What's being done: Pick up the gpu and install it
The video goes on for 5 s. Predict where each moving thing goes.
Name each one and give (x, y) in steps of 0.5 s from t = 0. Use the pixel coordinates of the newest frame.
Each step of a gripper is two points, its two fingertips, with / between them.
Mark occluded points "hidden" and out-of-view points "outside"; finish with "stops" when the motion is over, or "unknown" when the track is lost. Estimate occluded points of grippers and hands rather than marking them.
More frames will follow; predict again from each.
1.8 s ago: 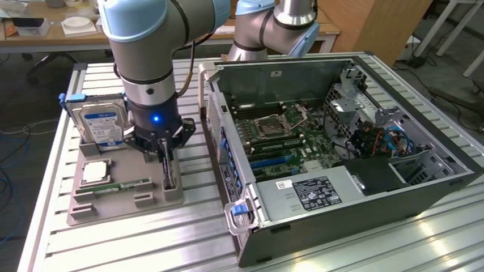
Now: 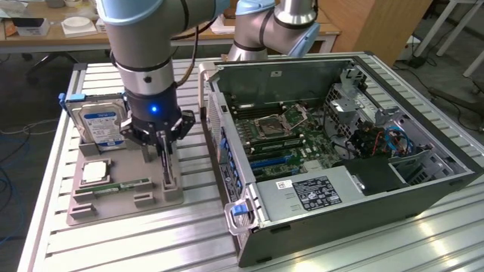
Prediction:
graphics card: (165, 154) (163, 147) (162, 139) (160, 131) (159, 122) (158, 114) (156, 105) (154, 94) (153, 88) (155, 85) (158, 81)
gripper: (170, 153)/(161, 154) (168, 146)/(160, 148) (167, 139)/(158, 140) (166, 131)/(157, 133) (165, 123)/(155, 124) (163, 115)/(153, 116) (162, 106)/(152, 107) (160, 96)/(150, 97) (159, 89)/(148, 90) (159, 90)/(148, 91) (165, 87)/(153, 89)

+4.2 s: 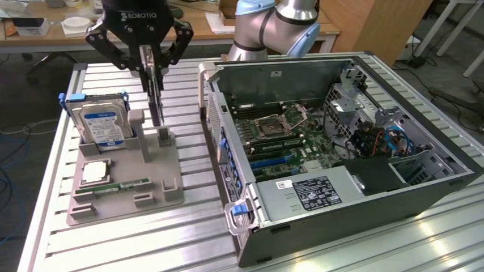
graphics card: (153, 87) (156, 83) (165, 80) (181, 79) (200, 79) (214, 79) (228, 79) (241, 79) (253, 79) (265, 78) (277, 78)
gripper: (159, 91)/(148, 92) (159, 88)/(148, 89) (170, 87)/(159, 88) (185, 85)/(174, 87) (202, 84)/(191, 85) (216, 83)/(206, 84) (229, 82)/(219, 83) (242, 81)/(232, 83) (254, 80)/(245, 82) (266, 79)/(257, 80) (278, 79)/(269, 80)

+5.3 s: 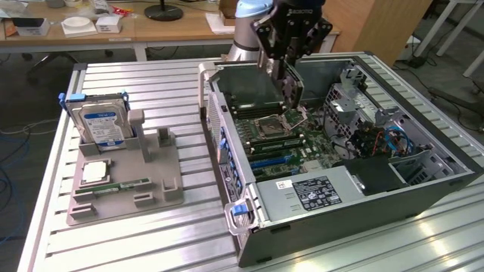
graphics card: (284, 78) (294, 76) (303, 75) (311, 74) (319, 73) (324, 73) (330, 73) stops
gripper: (285, 78)/(276, 79) (294, 77)/(286, 78) (303, 76)/(295, 77) (312, 76)/(304, 77) (320, 75)/(313, 76) (329, 75)/(321, 76) (334, 74)/(327, 75) stops

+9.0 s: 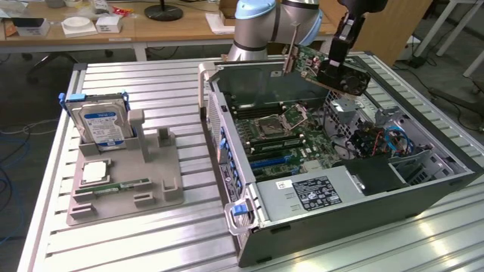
graphics card: (327, 70) (326, 70) (326, 70) (325, 71) (325, 72) (324, 73) (323, 75) (322, 76) (321, 78) (318, 81) (316, 84)
gripper: (332, 72)/(330, 76) (332, 72)/(330, 77) (331, 72)/(330, 77) (331, 72)/(330, 77) (331, 72)/(331, 77) (330, 74)/(330, 79) (328, 76)/(329, 81) (327, 77)/(329, 82) (326, 79)/(329, 84) (324, 81)/(327, 86) (320, 83)/(323, 88)

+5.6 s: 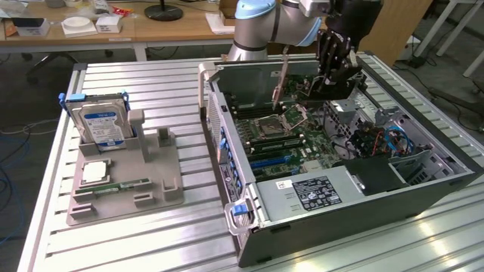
graphics card: (314, 87) (312, 89) (309, 90) (307, 92) (302, 95) (299, 97) (297, 101) (294, 107) (290, 112) (286, 116) (283, 119)
gripper: (319, 88)/(322, 93) (318, 90)/(321, 95) (316, 93)/(319, 98) (314, 94)/(318, 99) (308, 95)/(312, 101) (304, 97)/(308, 103) (305, 102)/(309, 107) (296, 105)/(299, 111) (297, 111)/(301, 117) (291, 115)/(295, 121) (289, 118)/(292, 124)

